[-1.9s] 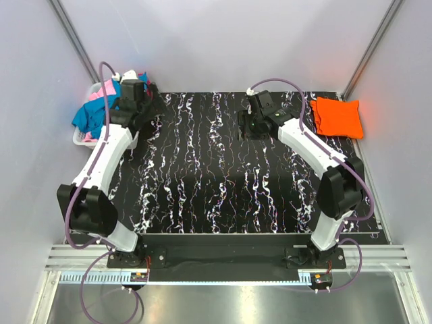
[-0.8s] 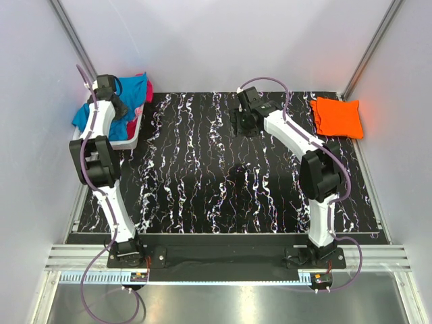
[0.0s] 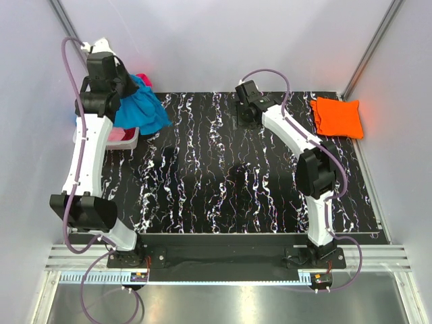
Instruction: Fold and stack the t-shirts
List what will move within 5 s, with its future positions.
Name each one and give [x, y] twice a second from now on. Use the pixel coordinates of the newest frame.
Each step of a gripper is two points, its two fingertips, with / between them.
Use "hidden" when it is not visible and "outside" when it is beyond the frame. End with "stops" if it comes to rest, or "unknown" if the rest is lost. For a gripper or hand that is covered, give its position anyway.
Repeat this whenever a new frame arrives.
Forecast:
blue t-shirt: [132, 109] [234, 136] [251, 173] [251, 173] [251, 173] [251, 167] [251, 153] [241, 135] [235, 155] stops
robot's left gripper: [135, 82]/[135, 82] [226, 115]/[227, 115] [167, 117]/[192, 115] [208, 143]/[226, 141] [216, 149]/[233, 147] [214, 148]/[231, 146] [202, 141]/[218, 135] [194, 134]/[209, 127] [184, 131]/[199, 121] [202, 140]/[215, 134] [209, 137]/[216, 133]
robot's right gripper: [237, 129]/[250, 128] [285, 110]/[298, 115] [294, 108]/[306, 113] [270, 149]/[281, 152] [264, 152]/[276, 156] [272, 156]/[272, 156] [259, 111]/[259, 111] [234, 118]/[234, 118] [238, 168]/[243, 169] [246, 152]/[250, 152] [255, 152]/[259, 152]

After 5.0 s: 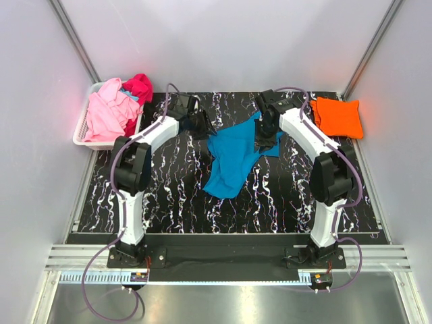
blue t-shirt: [237, 153] [237, 153] [233, 152] [213, 141] [203, 149] [202, 155] [202, 155] [202, 154] [206, 149] [240, 109] [242, 118]
robot's left gripper: [209, 137]/[217, 134] [217, 135]/[218, 135] [207, 129]/[207, 129] [155, 104]/[155, 104] [147, 131]/[147, 131] [152, 138]/[152, 138] [154, 139]/[154, 139] [155, 139]/[155, 139] [150, 130]/[150, 130] [130, 84]/[130, 84] [128, 63]/[128, 63]
robot's right gripper: [256, 152]/[259, 152] [258, 151]/[261, 152] [265, 140]/[267, 141] [259, 131]/[264, 133] [242, 112]/[246, 114] [236, 121]/[241, 123] [233, 118]/[239, 120] [236, 121]/[236, 121] [255, 111]/[255, 111] [310, 64]/[310, 64] [329, 76]/[329, 76]

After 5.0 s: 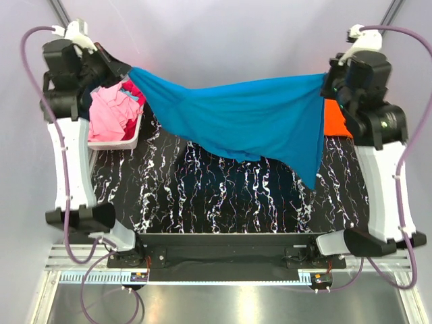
blue t-shirt: [244, 118] [216, 123] [229, 134] [229, 131] [227, 150] [224, 167] [221, 173] stops
robot's left gripper: [129, 65]/[129, 65] [127, 36]/[127, 36] [147, 84]/[147, 84] [132, 102]/[132, 102] [123, 126]/[123, 126] [160, 180]/[165, 178] [163, 190]/[177, 185] [164, 217]/[171, 213] [163, 213]/[170, 208] [159, 210]/[166, 205] [157, 208]/[164, 204]
robot's right gripper: [327, 76]/[327, 76] [320, 72]/[320, 72] [295, 84]/[295, 84] [300, 94]/[300, 94] [305, 107]/[305, 107] [302, 150]/[302, 150] [297, 166]/[297, 166] [294, 167]/[294, 167] [290, 168]/[290, 168] [288, 169]/[288, 169] [286, 169]/[286, 169]

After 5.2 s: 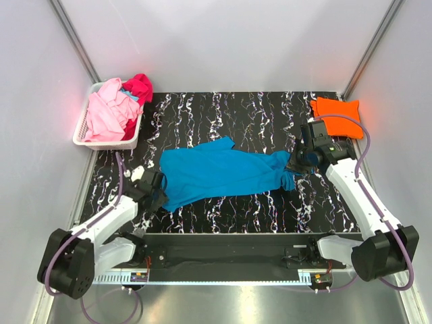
blue t-shirt: [221, 173] [221, 173] [229, 166] [240, 161] [234, 173] [223, 179] [226, 162] [218, 156] [221, 181] [228, 182] [229, 170]
robot's left gripper: [158, 204]/[164, 200] [162, 199]/[162, 199] [151, 169]/[151, 169] [135, 123]/[135, 123] [79, 133]/[79, 133] [135, 65]/[135, 65] [146, 71]/[146, 71] [78, 96]/[78, 96] [153, 55]/[153, 55] [178, 98]/[178, 98] [172, 91]/[172, 91]
robot's right gripper: [286, 169]/[286, 169] [285, 167]/[285, 167] [298, 147]/[298, 147] [325, 116]/[325, 116] [351, 155]/[351, 155] [323, 132]/[323, 132] [324, 117]/[324, 117] [359, 133]/[359, 133] [313, 109]/[313, 109] [286, 123]/[286, 123] [292, 114]/[292, 114]

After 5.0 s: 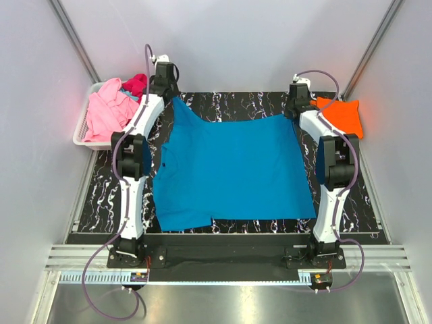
blue t-shirt: [229, 170] [233, 167] [238, 163] [238, 166] [238, 170] [238, 175] stops
robot's left gripper: [172, 91]/[172, 91] [173, 99]/[173, 99] [174, 91]/[174, 91] [175, 102]/[175, 102] [176, 109]/[176, 109] [169, 125]/[169, 125] [164, 145]/[169, 143] [170, 151]/[176, 148] [187, 153]/[193, 150] [190, 141]/[196, 138] [191, 142]/[197, 139]
robot's right gripper: [292, 114]/[292, 114] [295, 115]/[295, 115] [302, 113]/[302, 113] [301, 126]/[301, 126] [307, 123]/[307, 123] [308, 136]/[308, 136] [309, 147]/[312, 148] [307, 150]/[308, 151] [302, 150]/[304, 151] [283, 151]/[283, 151] [280, 151]/[280, 151]

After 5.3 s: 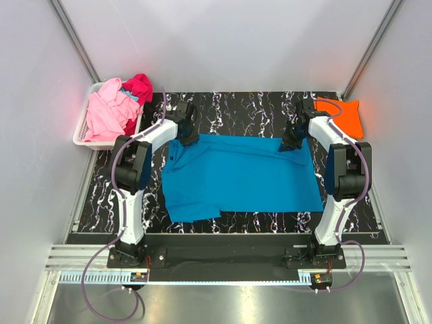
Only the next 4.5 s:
robot's left gripper: [191, 144]/[196, 141] [193, 145]/[193, 145] [192, 149]/[192, 149] [185, 181]/[192, 178] [194, 153]/[201, 150] [204, 160]/[211, 158] [209, 162]/[215, 160] [180, 130]/[187, 126] [184, 130]/[190, 127] [182, 136]/[187, 133]
robot's right gripper: [279, 151]/[279, 151] [279, 150]/[279, 150] [279, 149]/[279, 149] [279, 150]/[279, 150] [276, 154]/[276, 154] [263, 155]/[263, 155] [253, 153]/[253, 153] [224, 160]/[224, 160] [211, 171]/[211, 171] [210, 169]/[210, 169]

